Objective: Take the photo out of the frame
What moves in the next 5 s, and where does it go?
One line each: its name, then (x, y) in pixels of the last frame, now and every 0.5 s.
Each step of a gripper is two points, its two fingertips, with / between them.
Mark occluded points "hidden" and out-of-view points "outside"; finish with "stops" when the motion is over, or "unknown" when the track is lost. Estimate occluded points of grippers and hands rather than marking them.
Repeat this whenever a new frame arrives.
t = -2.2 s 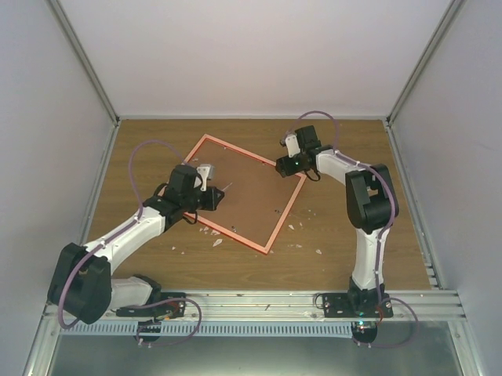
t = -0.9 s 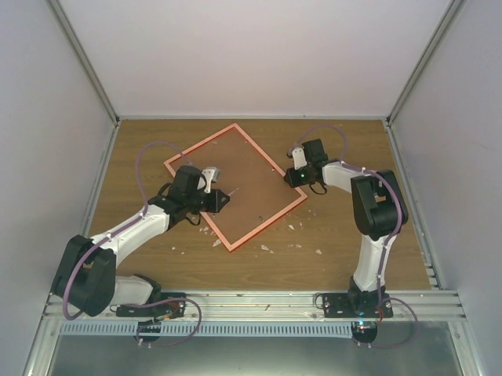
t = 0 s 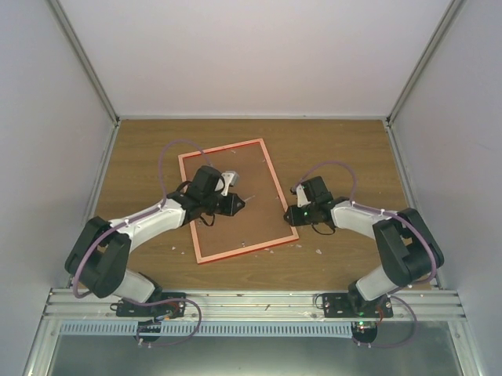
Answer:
small clear-handled screwdriver: (241, 203) (252, 202) (262, 202) (264, 203) (261, 202) (259, 201) (258, 193) (258, 185) (258, 178) stops
robot's left gripper: (242, 204)/(244, 205) (253, 201)/(255, 202) (263, 205)/(266, 206) (266, 206)/(269, 207) (265, 203)/(267, 203) (262, 202)/(264, 202) (257, 196)/(259, 197) (258, 185)/(260, 185) (258, 181)/(260, 181) stops
robot's right gripper: (285, 218)/(291, 217) (283, 210)/(291, 209) (282, 210)/(288, 209) (282, 210)/(288, 209) (282, 209)/(288, 209) (282, 210)/(288, 209) (285, 221)/(292, 220) (279, 194)/(289, 192) (275, 189)/(283, 188) stops

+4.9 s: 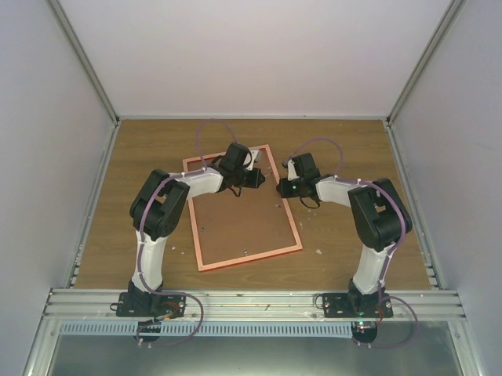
small clear-handled screwdriver: (260, 179) (257, 177) (256, 175) (256, 173) (257, 174) (256, 176) (255, 176) (256, 175) (257, 175) (255, 175) (246, 173)
robot's left gripper: (261, 179)/(263, 179) (259, 179)/(262, 179) (257, 178)/(260, 178) (259, 175)/(261, 176) (260, 176)/(262, 176) (257, 179)/(259, 179) (258, 177)/(260, 177) (258, 177)/(261, 177) (258, 176)/(260, 177) (257, 176)/(260, 176) (246, 174)/(248, 174)

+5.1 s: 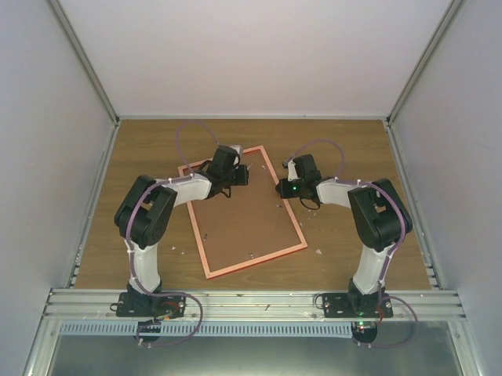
red picture frame: (238, 208) (238, 209) (244, 210) (251, 211) (253, 211) stops
brown backing board: (238, 208) (238, 209) (244, 210) (251, 211) (253, 211) stops
small clear-handled screwdriver: (244, 173) (222, 181) (211, 188) (202, 196) (203, 194) (203, 194) (203, 194) (201, 194) (199, 194) (179, 193) (173, 194)
robot's left gripper: (245, 173)/(248, 173) (224, 178)/(227, 177) (198, 191)/(201, 190) (200, 198)/(203, 197) (203, 196)/(206, 196) (201, 197)/(204, 197) (202, 197)/(205, 197) (204, 198)/(207, 198) (199, 194)/(202, 193) (179, 191)/(181, 190) (174, 191)/(176, 189)
robot's right gripper: (277, 189)/(280, 188) (277, 189)/(281, 188) (284, 193)/(288, 193) (294, 198)/(298, 198) stops

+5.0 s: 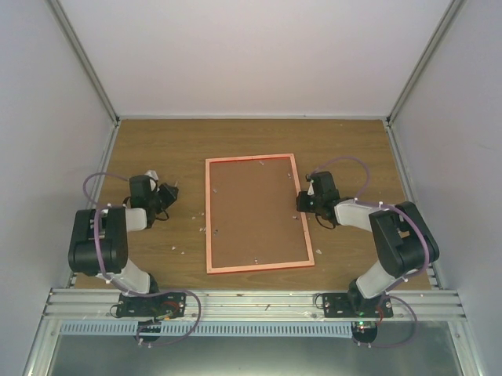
red picture frame: (256, 211) (255, 211) (255, 211) (256, 210) (259, 205) (264, 193) (265, 191) stops
brown backing board: (256, 211) (255, 211) (255, 211) (256, 210) (259, 205) (264, 193) (265, 191) stops
robot's left gripper: (174, 191)/(176, 189) (171, 195)/(178, 189) (168, 198)/(180, 188) (196, 220)/(212, 214) (197, 226)/(214, 221) (209, 224)/(225, 221) (215, 224)/(227, 223) (216, 218)/(221, 218) (214, 215)/(219, 215) (214, 211)/(219, 211) (214, 209)/(218, 209)
robot's right gripper: (298, 199)/(302, 200) (297, 199)/(301, 200) (297, 201)/(303, 201) (294, 199)/(302, 200) (301, 191)/(305, 191) (306, 181)/(310, 181) (303, 182)/(316, 182) (274, 212)/(291, 204) (252, 244)/(270, 224) (253, 252)/(269, 230) (255, 239)/(269, 221)

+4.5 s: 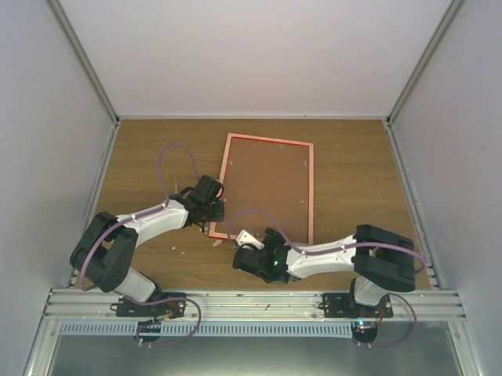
red picture frame: (266, 189) (265, 188) (264, 187) (263, 185) (262, 181) (265, 163) (257, 155) (241, 149) (245, 153) (256, 164) (268, 182)
sunset photo with white border: hidden hidden hidden hidden hidden hidden hidden (231, 145) (241, 152) (255, 165) (267, 183)
brown backing board: (266, 189) (265, 188) (264, 187) (263, 185) (262, 181) (265, 163) hidden hidden hidden hidden hidden
robot's left gripper: (214, 211)/(219, 211) (214, 209)/(218, 209) (213, 207)/(218, 207) (209, 202)/(214, 202) (181, 166)/(193, 164) (166, 174)/(183, 170) (167, 177)/(187, 173) (166, 182)/(189, 176) (165, 182)/(188, 176) (166, 183)/(190, 177) (176, 188)/(199, 183)
robot's right gripper: (253, 252)/(269, 229) (255, 238)/(269, 221) (260, 231)/(268, 218) (260, 223)/(264, 216) (260, 215)/(263, 207) (265, 180)/(269, 173) (263, 160)/(268, 154) (249, 151)/(254, 146) (266, 145)/(271, 144) (297, 162)/(300, 164) (313, 185)/(315, 188)

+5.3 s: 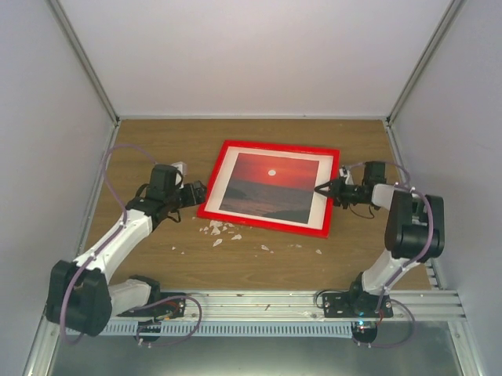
red picture frame: (272, 186) (274, 186) (274, 186) (275, 186) (281, 186) (291, 186) (293, 186) (292, 186) (292, 184) (292, 180) (289, 175)
sunset photo with white border: (271, 187) (273, 188) (273, 188) (273, 188) (280, 188) (291, 189) stops
robot's left gripper: (185, 194)/(206, 189) (192, 194)/(213, 190) (198, 194)/(219, 190) (208, 200)/(225, 198) (216, 207)/(232, 206) (229, 210)/(245, 212) (228, 202)/(245, 203) (230, 197)/(242, 198) (231, 193)/(237, 194) (229, 185)/(236, 186) (219, 181)/(225, 181)
robot's right gripper: (316, 190)/(318, 193) (321, 187)/(330, 195) (328, 184)/(344, 191) (321, 193)/(339, 197) (330, 196)/(346, 200) (344, 198)/(356, 202) (348, 199)/(358, 203) (347, 198)/(358, 202) (348, 201)/(356, 203) (350, 196)/(357, 198) (342, 193)/(349, 195)

